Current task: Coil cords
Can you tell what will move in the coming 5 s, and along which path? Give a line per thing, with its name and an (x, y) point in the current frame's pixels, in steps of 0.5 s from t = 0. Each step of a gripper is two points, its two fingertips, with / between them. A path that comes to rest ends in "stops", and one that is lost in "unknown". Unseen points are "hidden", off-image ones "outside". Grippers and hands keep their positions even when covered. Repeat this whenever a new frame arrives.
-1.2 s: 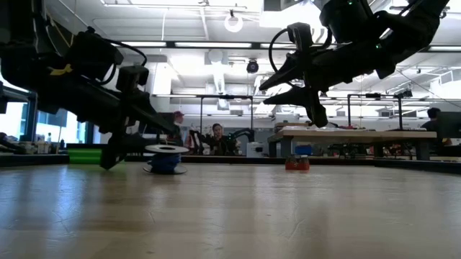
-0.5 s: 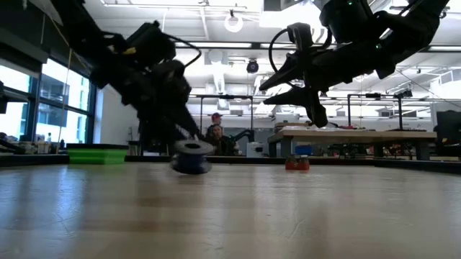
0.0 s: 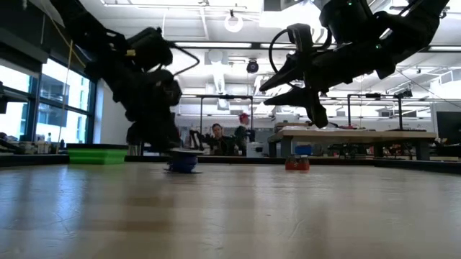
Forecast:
robot's left gripper: (169, 150)/(175, 140) (166, 109)/(171, 96) (159, 42)/(159, 40) (142, 60)/(142, 59) (138, 62)/(138, 62) (136, 68)/(136, 68) (129, 105)/(129, 105) (125, 94)/(125, 94) (119, 66)/(119, 66) (115, 62)/(115, 61) (113, 61)/(113, 60)
robot's right gripper: (259, 93)/(263, 104) (258, 85)/(261, 96) (295, 38)/(295, 38) (309, 33)/(309, 33) (314, 50)/(314, 50) (331, 108)/(331, 108) (342, 140)/(342, 140) (351, 132)/(351, 132) (354, 69)/(354, 69) stops

